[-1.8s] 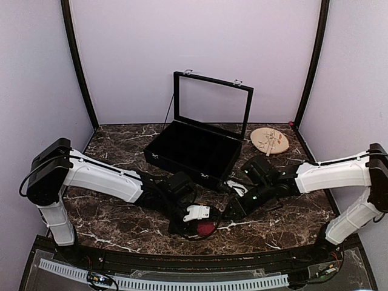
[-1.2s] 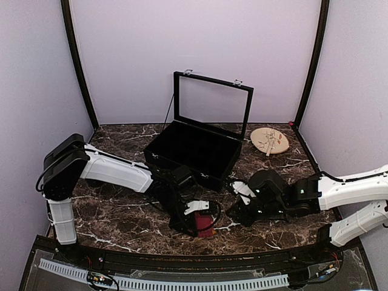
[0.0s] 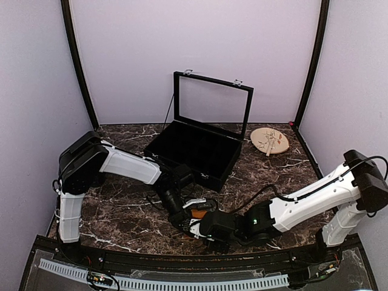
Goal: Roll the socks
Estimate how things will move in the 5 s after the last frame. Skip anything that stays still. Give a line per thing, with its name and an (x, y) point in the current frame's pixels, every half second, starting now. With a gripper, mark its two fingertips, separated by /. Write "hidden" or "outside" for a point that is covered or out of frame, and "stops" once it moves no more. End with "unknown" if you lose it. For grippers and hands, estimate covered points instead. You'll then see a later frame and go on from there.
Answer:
robot's left gripper: (193, 235)/(193, 236) (193, 235)/(193, 237) (192, 236)/(192, 237) (192, 236)/(192, 237) (191, 231)/(192, 233) (186, 224)/(187, 226) (178, 211)/(180, 215) (171, 199)/(174, 204) (176, 205)/(179, 213) (182, 218)/(183, 229) (189, 228)/(188, 240)
robot's right gripper: (204, 240)/(207, 229) (203, 243)/(205, 231) (203, 241)/(205, 230) (204, 237)/(204, 233) (203, 236)/(203, 234) (202, 235)/(202, 233) (202, 235)/(202, 233) (201, 234)/(202, 233) (203, 235)/(203, 234) (202, 238)/(203, 238) (202, 239)/(202, 238)

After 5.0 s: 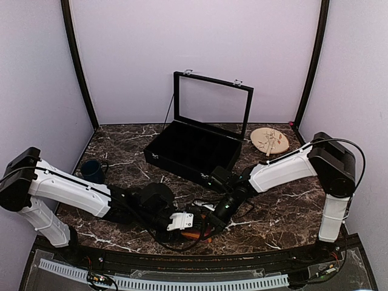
robot's left gripper: (189, 229)/(188, 240) (192, 226)/(190, 238) (193, 232)/(191, 242) (195, 236)/(193, 241) (195, 234)/(194, 239) (195, 236)/(194, 240) (195, 234)/(195, 237) stops
robot's right gripper: (202, 239)/(202, 238) (202, 239)/(203, 238) (203, 240)/(203, 239) (204, 241)/(205, 240) (210, 236)/(212, 234) (218, 227)/(222, 225) (226, 218)/(230, 214) (221, 230)/(225, 223) (208, 239)/(211, 229) (206, 240)/(209, 228) (205, 239)/(207, 229)

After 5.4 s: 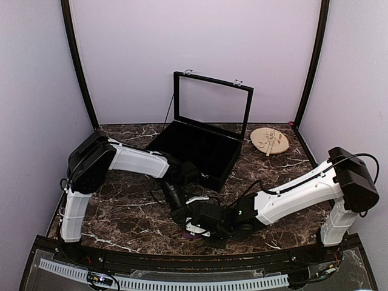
robot's left gripper: (193, 232)/(194, 234) (190, 222)/(191, 224) (184, 217)/(186, 219) (174, 202)/(177, 208) (181, 206)/(183, 215) (188, 213)/(188, 225) (192, 222)/(190, 234) (195, 227)/(192, 239) (197, 232)/(196, 238) stops
robot's right gripper: (205, 235)/(206, 232) (203, 234)/(204, 231) (203, 233)/(204, 231) (205, 231)/(206, 229) (205, 232)/(206, 231) (205, 234)/(205, 234) (204, 236)/(205, 236) (205, 237)/(206, 236) (206, 238)/(208, 237) (209, 235)/(213, 233) (214, 225)/(219, 223)

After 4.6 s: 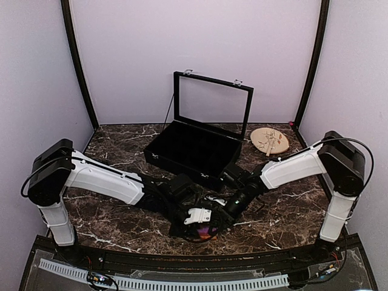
robot's left gripper: (199, 233)/(198, 238) (199, 233)/(199, 238) (199, 233)/(198, 237) (198, 234)/(197, 237) (196, 236)/(196, 238) (195, 237)/(195, 239) (195, 238)/(195, 239) (194, 238)/(194, 239) (194, 238)/(194, 239) (193, 237)/(193, 240) (191, 228)/(192, 231)
robot's right gripper: (210, 233)/(214, 231) (215, 222)/(220, 220) (226, 204)/(233, 201) (225, 209)/(232, 203) (213, 231)/(219, 220) (207, 241)/(210, 229) (205, 245)/(206, 232) (205, 245)/(205, 231) (204, 242)/(204, 229) (203, 237)/(203, 233) (203, 236)/(203, 232)

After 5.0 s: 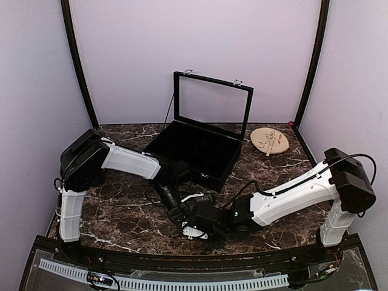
red, orange and purple socks: hidden hidden (205, 226) (206, 196) (207, 165) (210, 162) (212, 168) stops
robot's left gripper: (191, 229)/(192, 232) (187, 219)/(189, 224) (171, 204)/(176, 211) (152, 175)/(161, 183) (148, 168)/(158, 176) stops
robot's right gripper: (203, 237)/(203, 232) (206, 237)/(206, 233) (210, 230)/(211, 226) (194, 166)/(197, 163) (210, 163)/(213, 161) (215, 168)/(217, 165) (217, 174)/(220, 171) (216, 178)/(218, 176) (216, 178)/(218, 176) (213, 177)/(220, 173) (214, 175)/(222, 171)

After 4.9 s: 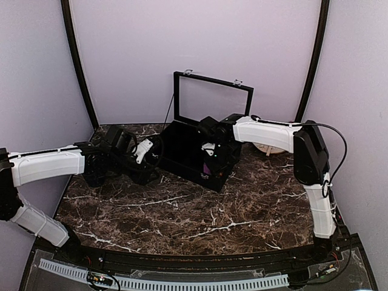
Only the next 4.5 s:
robot's left gripper: (150, 168)/(159, 177) (151, 170)/(160, 178) (151, 171)/(160, 179) (152, 172)/(161, 180) (152, 172)/(161, 180) (152, 172)/(161, 180) (152, 169)/(162, 177) (149, 143)/(162, 148) (136, 140)/(151, 142) (111, 126)/(128, 127)
robot's right gripper: (214, 175)/(221, 171) (214, 175)/(223, 170) (216, 167)/(226, 163) (212, 159)/(218, 156) (214, 175)/(219, 173) (213, 176)/(218, 173) (212, 161)/(221, 156) (225, 147)/(240, 143) (245, 146)/(270, 143) (269, 132)/(294, 135)

